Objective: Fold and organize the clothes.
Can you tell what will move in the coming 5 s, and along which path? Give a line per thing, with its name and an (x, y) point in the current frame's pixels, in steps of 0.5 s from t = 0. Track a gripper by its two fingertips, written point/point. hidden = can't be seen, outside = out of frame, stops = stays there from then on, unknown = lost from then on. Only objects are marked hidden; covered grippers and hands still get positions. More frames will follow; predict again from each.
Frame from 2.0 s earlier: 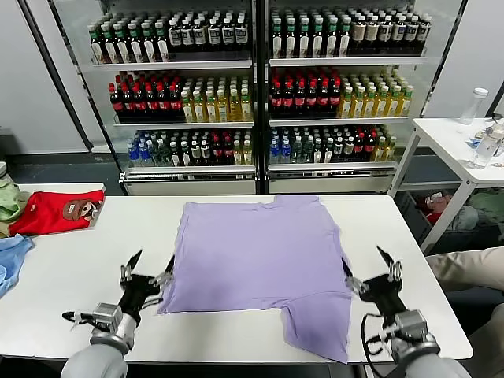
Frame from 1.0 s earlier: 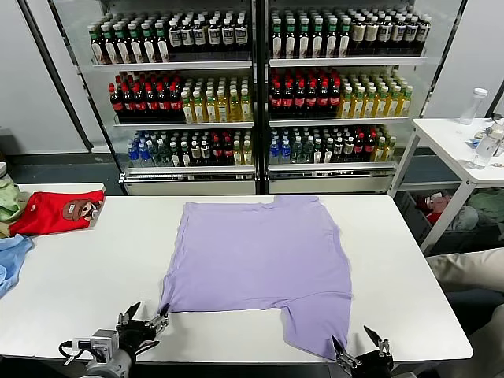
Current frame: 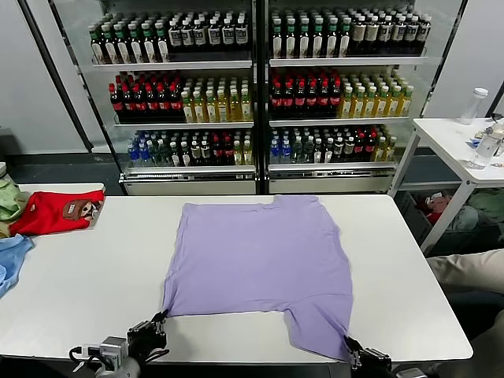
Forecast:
purple T-shirt: (265, 265) (260, 276) (259, 262) (259, 256) (257, 254) (257, 254) (257, 254) (257, 255) (254, 266) (249, 285) (247, 290)
robot's left gripper: (163, 314)/(165, 314) (147, 328)/(149, 329) (151, 289)/(153, 289) (163, 267)/(164, 267) (160, 260)/(167, 262) (144, 276)/(169, 278) (145, 285)/(171, 285) (160, 289)/(168, 290) (153, 299)/(155, 299) (132, 311)/(139, 312) (127, 268)/(153, 273)
robot's right gripper: (352, 336)/(349, 337) (358, 321)/(355, 321) (353, 277)/(350, 278) (347, 258)/(345, 259) (346, 262)/(332, 266) (361, 276)/(331, 283) (351, 284)/(331, 289) (340, 289)/(337, 290) (348, 304)/(345, 305) (355, 307)/(341, 312) (348, 244)/(318, 248)

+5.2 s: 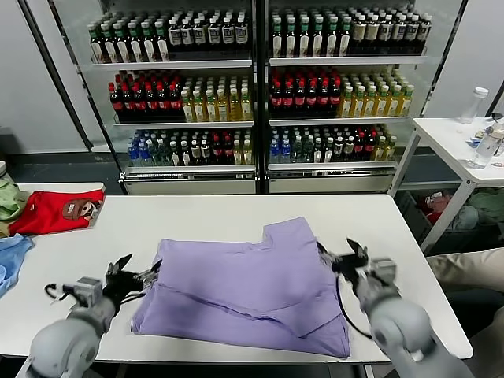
purple T-shirt: (246, 291) (246, 291) (246, 291) (246, 291) (243, 290) (241, 297) (239, 303) stops
robot's left gripper: (131, 255)/(161, 260) (142, 238)/(168, 243) (146, 237)/(170, 241) (157, 241)/(169, 243) (160, 236)/(161, 236) (160, 248)/(161, 248) (149, 260)/(150, 260) (146, 272)/(147, 273) (136, 276)/(150, 280) (139, 290)/(164, 291) (153, 294)/(160, 293)
robot's right gripper: (339, 228)/(310, 231) (317, 213)/(291, 214) (310, 219)/(286, 220) (304, 223)/(293, 223) (306, 215)/(304, 215) (323, 239)/(321, 239) (325, 261)/(322, 261) (325, 272)/(322, 273) (337, 277)/(317, 282) (346, 281)/(311, 289) (345, 282)/(310, 291)

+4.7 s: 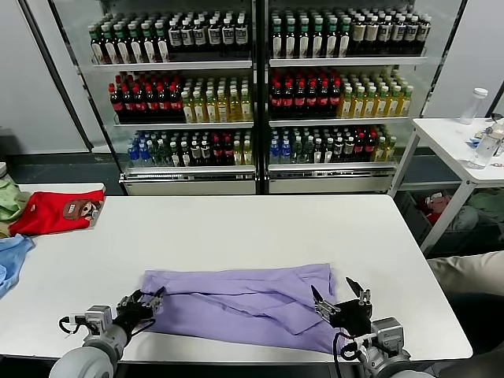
purple T-shirt: (240, 307) (238, 306) (183, 298) (171, 294) (187, 293) (187, 295) (184, 294) (164, 291) (150, 288) (159, 280) (178, 280)
robot's left gripper: (145, 292)/(163, 292) (149, 289)/(152, 289) (56, 262)/(59, 262) (139, 254)/(141, 254) (201, 256)/(208, 257) (146, 267)/(173, 271) (124, 288)/(150, 288) (143, 288)/(150, 288) (84, 261)/(86, 261) (95, 240)/(97, 240) (203, 245)/(213, 247)

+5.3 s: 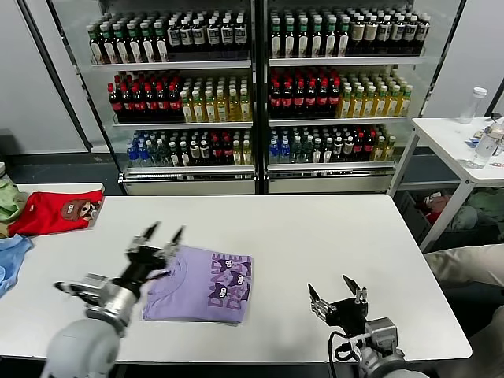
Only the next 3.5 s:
purple T-shirt: (200, 286) (200, 286) (200, 286) (200, 286) (214, 283) (224, 281) stops
robot's left gripper: (158, 226)/(182, 229) (96, 232)/(132, 234) (91, 240)/(127, 241) (88, 242)/(125, 243) (88, 242)/(124, 242) (93, 243)/(129, 244) (104, 231)/(139, 234) (107, 226)/(142, 232)
robot's right gripper: (342, 278)/(308, 287) (294, 269)/(263, 275) (263, 283)/(235, 286) (248, 289)/(237, 289) (259, 272)/(257, 272) (286, 258)/(271, 261) (333, 221)/(301, 230) (348, 212)/(315, 222)

